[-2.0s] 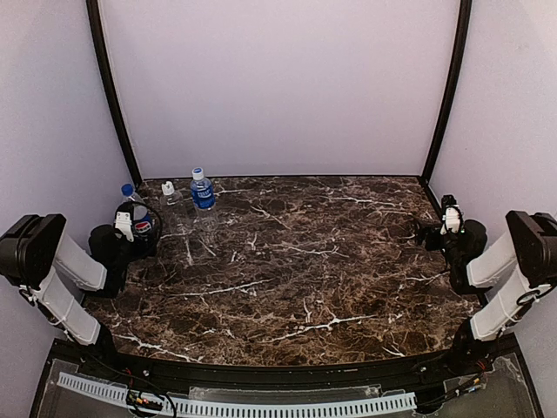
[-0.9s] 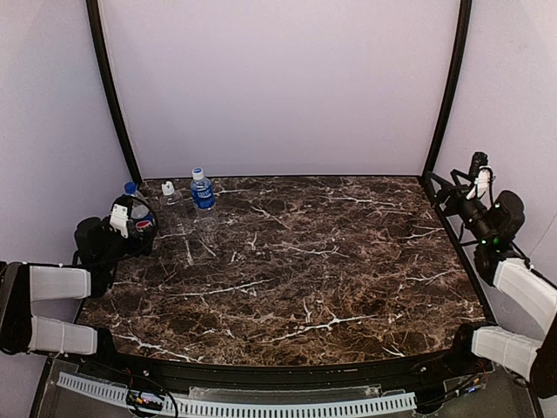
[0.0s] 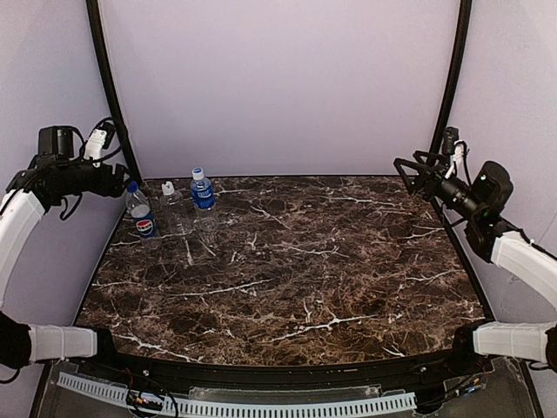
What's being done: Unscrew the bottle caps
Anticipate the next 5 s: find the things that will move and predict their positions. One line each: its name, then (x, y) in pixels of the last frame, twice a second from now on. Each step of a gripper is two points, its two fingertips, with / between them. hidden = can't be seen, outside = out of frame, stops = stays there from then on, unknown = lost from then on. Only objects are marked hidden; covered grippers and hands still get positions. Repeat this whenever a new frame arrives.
Pepsi bottle: (143, 219) (143, 219) (143, 219) (143, 219) (144, 218) (158, 203) (176, 198) (188, 194) (193, 187) (195, 172) (191, 175)
blue bottle cap: (131, 186) hidden hidden hidden hidden (138, 158) (148, 155) (158, 151) (171, 143) (185, 120) (179, 124)
robot's left gripper: (108, 170)/(133, 177) (120, 178)/(140, 180) (125, 183)/(137, 184) (126, 185)/(137, 185) (126, 186)/(135, 187) (130, 148)/(136, 154) (163, 145)/(164, 153) (165, 143)/(166, 151) (152, 162)/(164, 195) (174, 165)/(180, 198) (192, 174)/(196, 199)
robot's right gripper: (396, 161)/(415, 154) (375, 151)/(394, 139) (363, 151)/(382, 138) (362, 151)/(381, 137) (359, 148)/(378, 133) (269, 183)/(280, 146) (203, 237)/(209, 199) (196, 226)/(200, 207) (198, 222)/(199, 210) (193, 208)/(194, 195) (187, 217)/(187, 203)

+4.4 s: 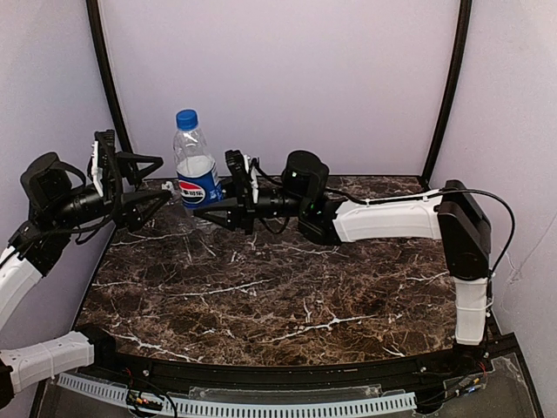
Pepsi bottle: (197, 172) (192, 175) (187, 178) (184, 182) (183, 191) (181, 199) (182, 200) (188, 201) (188, 199) (186, 197) (187, 202)
blue bottle cap: (186, 119) (180, 123) (174, 127) (176, 134) (190, 149) (205, 164) (210, 164) (217, 164) (220, 167) (221, 169) (222, 175)
robot's left gripper: (162, 161)/(170, 193) (188, 171)/(193, 199) (194, 179)/(197, 196) (185, 178)/(193, 191) (186, 192)/(195, 204) (187, 196)/(196, 207) (185, 193)/(200, 214) (182, 197)/(199, 222) (181, 199)/(193, 218) (172, 191)/(184, 208) (173, 192)/(184, 208)
robot's right gripper: (196, 212)/(196, 199) (188, 213)/(189, 200) (187, 222)/(187, 199) (205, 213)/(211, 177) (201, 169)/(222, 152) (196, 169)/(213, 157) (203, 167)/(212, 161) (211, 169)/(218, 164) (210, 169)/(226, 162) (218, 165)/(236, 164) (218, 169)/(226, 169)

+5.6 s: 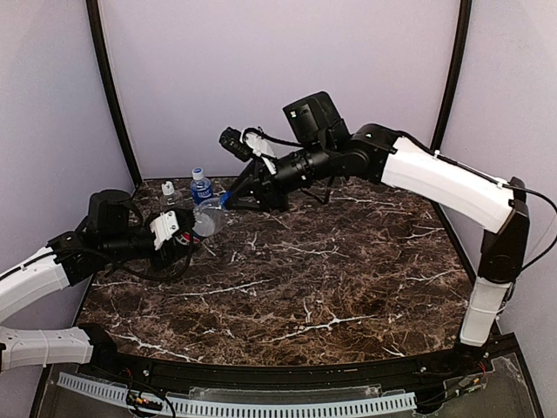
Pepsi bottle: (195, 226) (198, 252) (198, 234) (191, 205) (191, 205) (194, 224) (198, 251) (201, 270) (200, 239) (191, 208) (192, 210)
blue bottle cap: (226, 199) (228, 227) (226, 204) (221, 178) (221, 176) hidden hidden (233, 246) (230, 211) (219, 178) (220, 181)
robot's left gripper: (194, 230)/(199, 248) (202, 268)/(201, 286) (203, 236)/(206, 253) (185, 206)/(194, 221) (184, 204)/(193, 218) (184, 205)/(193, 219) (205, 253)/(206, 269) (206, 282)/(204, 296) (206, 247)/(209, 261) (186, 214)/(194, 225) (186, 215)/(194, 225)
robot's right gripper: (225, 206)/(227, 197) (234, 248)/(227, 234) (233, 254)/(221, 199) (219, 164)/(241, 150) (217, 168)/(233, 166) (220, 179)/(224, 178) (234, 231)/(233, 221) (238, 259)/(230, 247) (238, 233)/(235, 172) (220, 155)/(241, 148) (216, 178)/(226, 177)

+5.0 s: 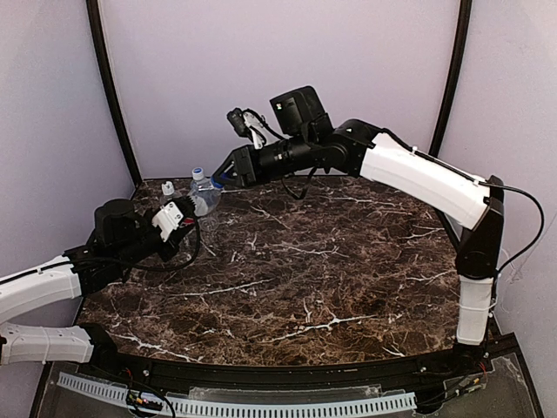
Pepsi bottle: (191, 209) (197, 226) (200, 260) (201, 263) (199, 235) (197, 222) (197, 224) (202, 266) (201, 279) (204, 259) (203, 238)
blue bottle cap: (219, 179) (225, 198) hidden (232, 233) (229, 209) (225, 196) (224, 195) (232, 246) (231, 256) (274, 305) (289, 303)
robot's left gripper: (186, 215)/(194, 225) (195, 226)/(201, 236) (208, 279)/(207, 291) (208, 278)/(207, 290) (204, 246)/(207, 257) (194, 223)/(199, 234) (194, 225)/(199, 235) (208, 273)/(208, 285) (206, 292)/(205, 303) (208, 268)/(209, 279) (204, 246)/(208, 256)
robot's right gripper: (216, 178)/(227, 177) (220, 190)/(224, 186) (236, 253)/(230, 241) (240, 266)/(221, 232) (235, 192)/(246, 144) (221, 190)/(239, 183) (225, 195)/(228, 194) (236, 252)/(234, 242) (240, 264)/(232, 252) (239, 265)/(227, 208) (240, 199)/(256, 159)

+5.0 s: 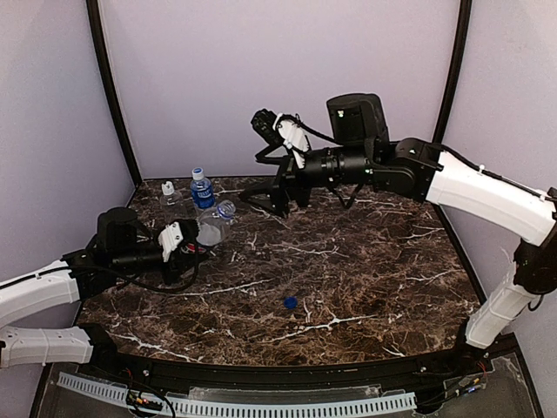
Pepsi bottle: (203, 236) (203, 238) (203, 238) (225, 232) (327, 206) (368, 202) (382, 207) (386, 209) stops
robot's left gripper: (204, 245)/(208, 256) (211, 250)/(213, 261) (211, 251)/(213, 262) (205, 232)/(216, 271) (198, 226)/(214, 263) (197, 225)/(213, 263) (197, 225)/(213, 263) (150, 162)/(177, 185) (146, 147)/(165, 161) (153, 177)/(172, 186) (162, 187)/(171, 191)
robot's right gripper: (240, 198)/(256, 160) (219, 211)/(224, 191) (215, 216)/(218, 200) (220, 206)/(222, 198) (320, 169)/(328, 166) (389, 180)/(397, 179) (382, 182)/(408, 180) (382, 150)/(414, 148) (371, 149)/(402, 144) (367, 155)/(399, 149) (367, 154)/(399, 149)

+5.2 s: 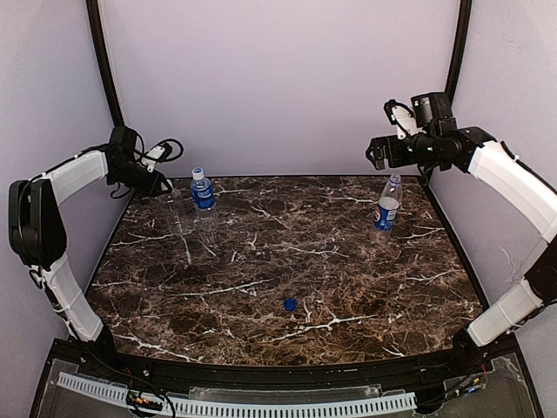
clear unlabeled bottle with white cap: (172, 208) (183, 200) (222, 190) (230, 192) (232, 192) (232, 191) (232, 191) (223, 195) (222, 200) (214, 211) (214, 211)
robot's left gripper: (164, 188)/(168, 190) (148, 146)/(154, 151) (203, 153)/(203, 164) (216, 166)/(215, 176) (217, 162)/(216, 172) (207, 157)/(212, 189) (212, 181)/(218, 218) (221, 181)/(227, 208) (221, 185)/(227, 208) (215, 196)/(225, 220) (215, 197)/(224, 220)
robot's right gripper: (368, 154)/(399, 149) (345, 152)/(372, 141) (256, 205)/(267, 166) (231, 229)/(235, 193) (229, 221)/(232, 198) (230, 216)/(234, 194) (228, 214)/(232, 193) (220, 219)/(222, 198) (221, 227)/(226, 190) (219, 197)/(232, 160) (209, 197)/(218, 177)

